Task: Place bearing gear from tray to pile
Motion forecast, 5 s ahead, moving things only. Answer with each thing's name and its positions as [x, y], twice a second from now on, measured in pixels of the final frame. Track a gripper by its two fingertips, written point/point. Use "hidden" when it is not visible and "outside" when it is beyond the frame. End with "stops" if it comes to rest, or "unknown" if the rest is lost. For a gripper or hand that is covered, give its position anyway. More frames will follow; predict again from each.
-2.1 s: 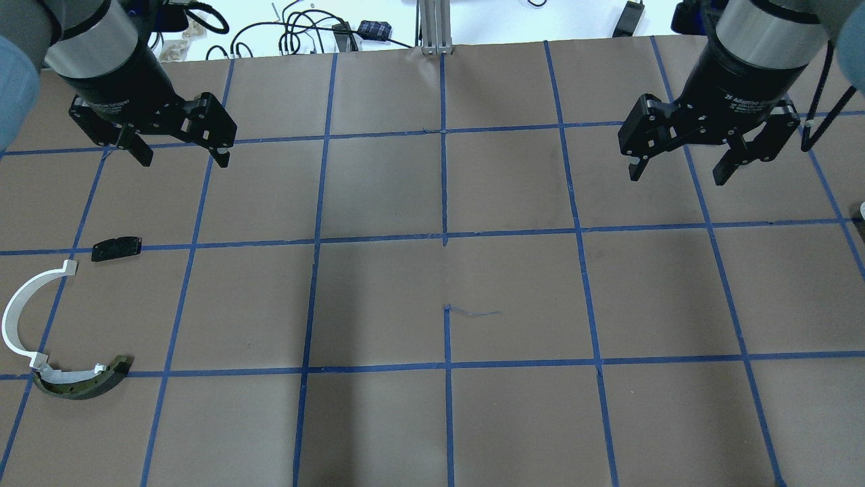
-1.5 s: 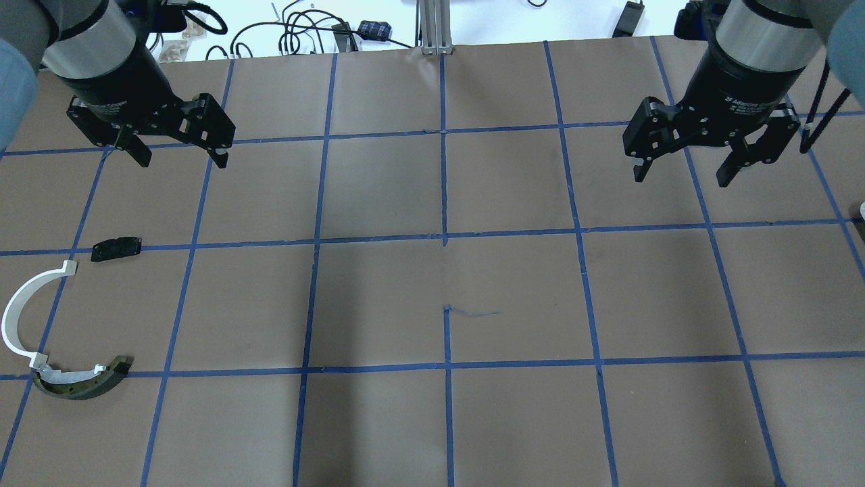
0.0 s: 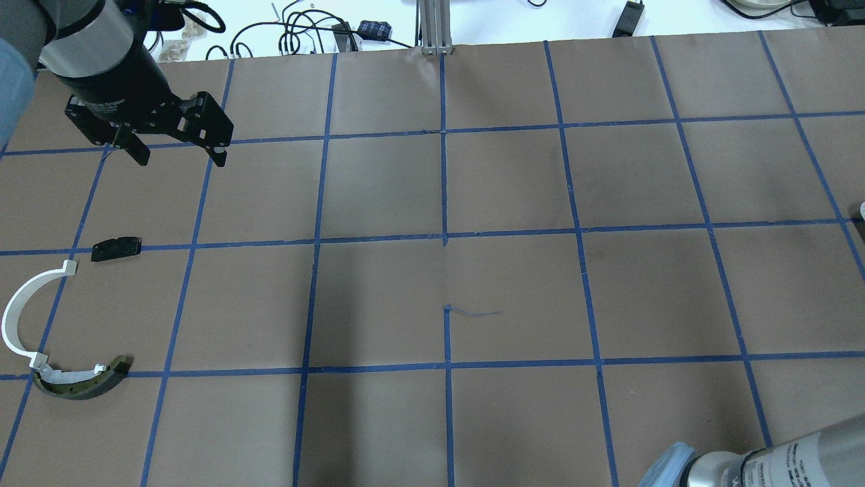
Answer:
small black bearing gear: hidden hidden hidden hidden hidden hidden hidden hidden [587, 211] [545, 229] [486, 254]
robot's right gripper: outside outside outside outside outside outside outside [793, 178]/[805, 174] [626, 201]/[639, 199] [497, 249]/[510, 247] [432, 276]/[445, 274]

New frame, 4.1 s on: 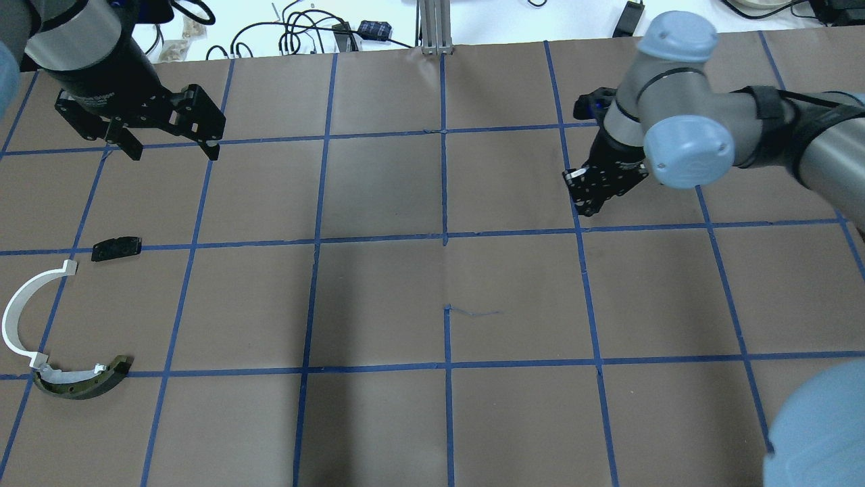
small black bearing gear: [587, 211] [528, 236] [469, 261] [424, 280] stops
robot's left gripper: [142, 154]/[214, 154] [141, 153]/[213, 154] [141, 153]/[212, 153] [142, 155]/[213, 155] [217, 179]/[282, 173] [346, 236]/[401, 229] [394, 270]/[444, 266] [397, 274]/[446, 272] [398, 274]/[443, 272] [409, 277]/[437, 276] [416, 273]/[428, 272]
robot's right gripper: [581, 214]/[594, 212] [473, 260]/[486, 258] [426, 279]/[439, 276] [426, 255]/[466, 250] [580, 176]/[634, 182] [768, 176]/[827, 178] outside outside outside outside outside

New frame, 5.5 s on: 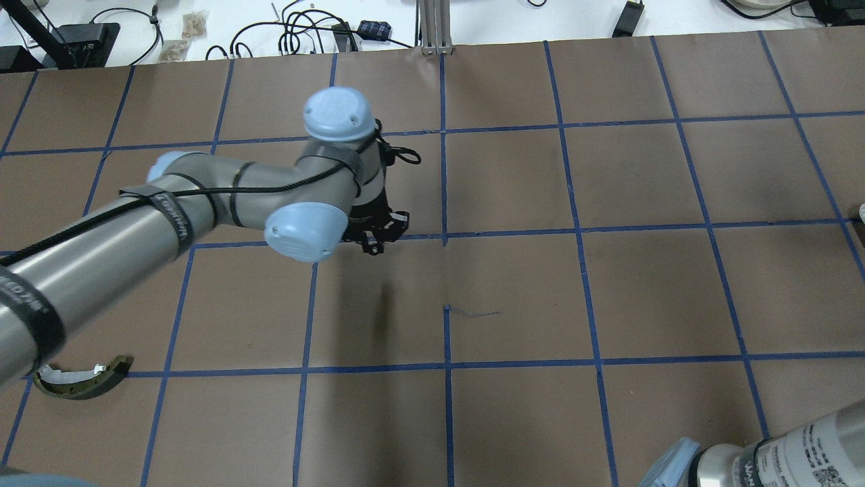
small black bearing gear: [373, 250] [199, 245] [128, 272] [112, 283] [115, 294] [115, 296] [115, 296] [115, 296] hidden hidden hidden
small black bearing gear: hidden [770, 189] [578, 200] [449, 243] [427, 258] [419, 277] stops
robot's left gripper: [349, 243]/[361, 243] [185, 239]/[198, 242] [109, 270]/[121, 271] [105, 277]/[116, 277] [65, 255]/[105, 256] [112, 219]/[158, 219] [208, 211]/[255, 206] [329, 236]/[371, 230] [383, 264]/[422, 260] [387, 275]/[425, 272] [389, 279]/[425, 276]
robot's right gripper: outside [772, 182]/[787, 183] [566, 197]/[579, 200] [447, 246]/[460, 250] [420, 271]/[432, 274] [413, 266]/[441, 274] [477, 192]/[526, 211] [601, 160]/[661, 179] [629, 156]/[695, 175] [637, 153]/[706, 172] [639, 149]/[710, 168]

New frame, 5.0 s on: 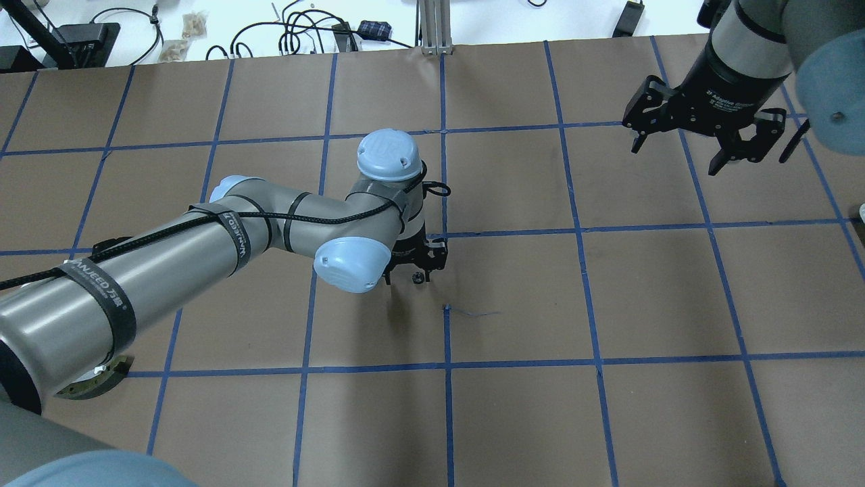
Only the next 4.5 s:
small black bearing gear: [419, 277] [415, 277] [410, 277] [361, 277] [268, 277] [175, 277] [135, 283] [142, 287] stops
robot's left gripper: [388, 279]/[425, 276] [390, 280]/[424, 277] [400, 279]/[414, 278] [387, 258]/[399, 258] [247, 226]/[259, 228] [131, 267]/[143, 268] [118, 281]/[130, 282] [104, 253]/[145, 256] [157, 196]/[218, 192] [234, 174]/[303, 177]
robot's right gripper: [639, 149]/[710, 168] [637, 151]/[708, 170] [636, 150]/[707, 170] [607, 157]/[678, 173] [599, 160]/[670, 174] stops

